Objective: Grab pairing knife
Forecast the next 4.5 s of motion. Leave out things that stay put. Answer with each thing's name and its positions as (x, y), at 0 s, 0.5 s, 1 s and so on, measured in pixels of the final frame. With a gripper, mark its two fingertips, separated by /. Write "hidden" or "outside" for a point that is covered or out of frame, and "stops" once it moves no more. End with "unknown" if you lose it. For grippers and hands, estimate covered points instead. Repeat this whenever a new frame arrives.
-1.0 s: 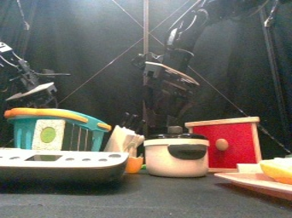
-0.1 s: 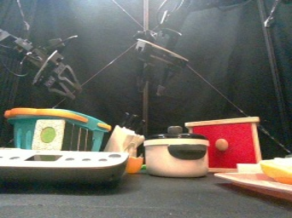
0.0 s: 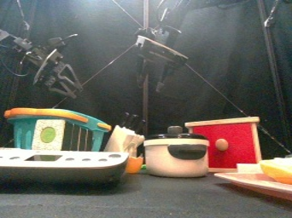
right gripper: (139, 87)/(158, 91) (143, 70)/(160, 76) (141, 89)/(156, 91) (144, 105)/(158, 107) (143, 109)/(154, 114) (135, 123)/(144, 127) (137, 129)/(146, 132) (136, 130)/(144, 132) (138, 130)/(142, 132) (138, 130)/(142, 132)

